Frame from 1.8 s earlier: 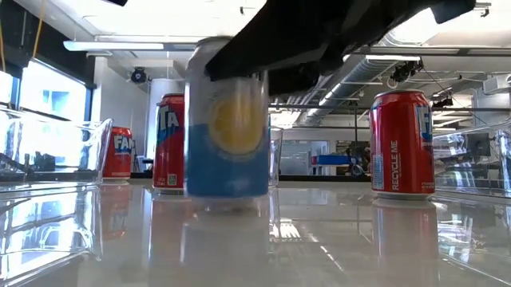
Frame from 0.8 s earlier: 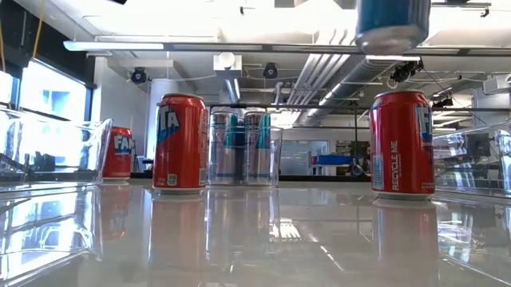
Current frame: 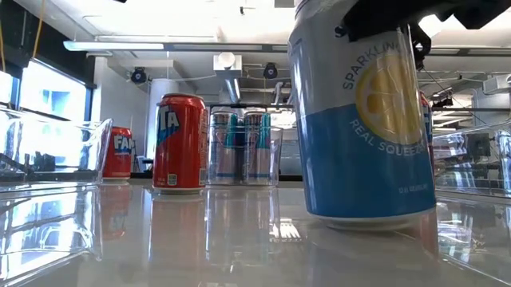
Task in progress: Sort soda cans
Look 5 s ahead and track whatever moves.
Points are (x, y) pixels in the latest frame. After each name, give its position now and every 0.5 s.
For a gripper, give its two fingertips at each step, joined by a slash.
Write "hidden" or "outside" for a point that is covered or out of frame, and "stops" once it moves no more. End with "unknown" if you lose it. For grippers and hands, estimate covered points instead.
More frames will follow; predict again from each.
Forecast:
blue and white Spindrift can: (363, 113) (365, 113) (373, 114) (385, 115) (382, 115) (377, 115) (405, 53) (438, 62) (470, 106) (497, 143) (498, 143)
robot's right gripper: (346, 38)/(325, 80) (346, 59)/(324, 114) (380, 35)/(337, 87) (403, 34)/(346, 88) (394, 18)/(338, 67) (379, 40)/(333, 70) outside (451, 4)/(439, 14) (480, 75)/(471, 74) (489, 112)/(483, 113) (490, 114)/(484, 116)

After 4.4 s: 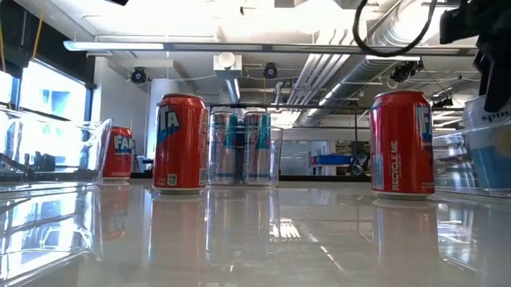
red Fanta can: (180, 143) (180, 143) (180, 143) (180, 143) (180, 143) (180, 143) (180, 143) (180, 143) (165, 102) (146, 51) (50, 41)
robot's left gripper: (129, 2)/outside (129, 2)/outside (129, 2)/outside (129, 2)/outside (130, 5)/outside (204, 50)/(208, 34) (196, 80)/(165, 72) (199, 116)/(173, 114) (197, 116)/(179, 113) (172, 32)/(167, 12) (77, 24)/(73, 8)
robot's right gripper: (491, 111)/(484, 112) (490, 114)/(484, 116) (492, 115)/(488, 116) (493, 116)/(487, 117) (451, 72)/(450, 83) outside/(352, 0) outside/(313, 31) outside/(341, 11) outside/(345, 8) outside/(345, 3) outside/(345, 2)

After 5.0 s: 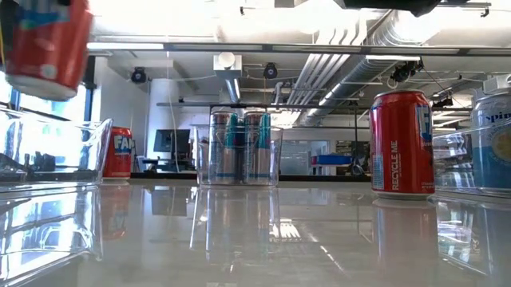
robot's left gripper: (77, 24)/(73, 8) (14, 34)/(11, 16) outside outside outside outside outside (89, 38)/(91, 16) (109, 81)/(123, 82) (116, 120)/(130, 127) (113, 130)/(128, 136)
robot's right gripper: outside/(345, 2) outside/(344, 1) outside outside outside outside outside outside/(330, 7) outside/(326, 11) outside/(327, 12) outside/(332, 10)

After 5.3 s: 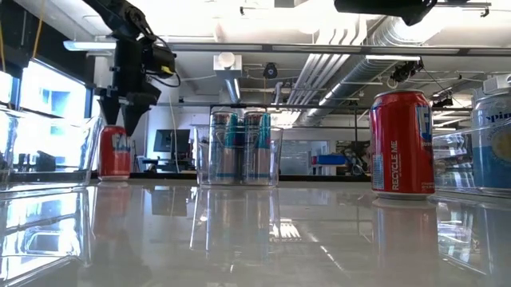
red Fanta can: (115, 153) (115, 154) (116, 154) (109, 149) (126, 92) (72, 46) (13, 83) hidden hidden hidden hidden
robot's left gripper: (113, 130)/(129, 135) (112, 124)/(130, 129) (115, 138)/(135, 144) (109, 137)/(122, 141) (135, 87)/(143, 83) (99, 38)/(81, 16) (36, 75)/(0, 61) outside outside outside outside
robot's right gripper: outside/(336, 7) outside/(336, 8) outside/(338, 10) outside/(338, 32) outside/(332, 22) outside/(328, 13) stops

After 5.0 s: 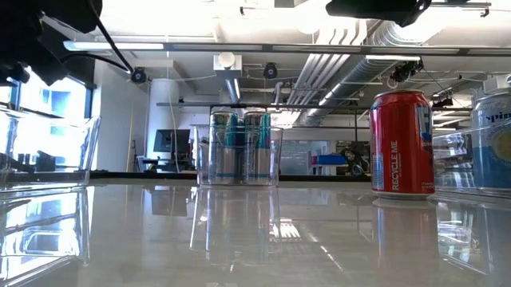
red Fanta can: (402, 144) (402, 144) (402, 144) (402, 144) (377, 137) (312, 118) (190, 92) (158, 104) (139, 111) (142, 112) (145, 113)
robot's left gripper: outside outside (107, 53)/(89, 24) outside outside outside outside outside outside outside outside
robot's right gripper: outside/(328, 11) outside/(328, 11) outside (404, 44)/(397, 62) (402, 109)/(397, 117) (368, 100)/(364, 118) (206, 24)/(213, 69) (150, 44)/(167, 84) (170, 25)/(185, 71) (340, 55)/(331, 56) (299, 25)/(305, 40)

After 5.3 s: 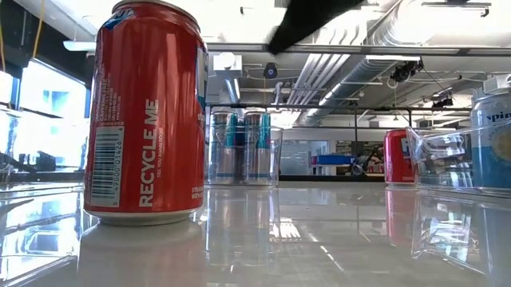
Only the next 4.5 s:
red Fanta can: (146, 113) (146, 113) (146, 113) (145, 113) (126, 95) (62, 20) hidden hidden hidden hidden
robot's left gripper: outside outside outside (199, 79)/(159, 36) (188, 53)/(162, 19) outside outside outside outside outside
robot's right gripper: (271, 54)/(276, 53) (388, 100)/(384, 75) outside/(448, 17) outside/(445, 19) outside/(444, 16) outside/(439, 10) outside/(436, 8) outside/(434, 5) outside/(431, 6) (361, 34)/(382, 35)

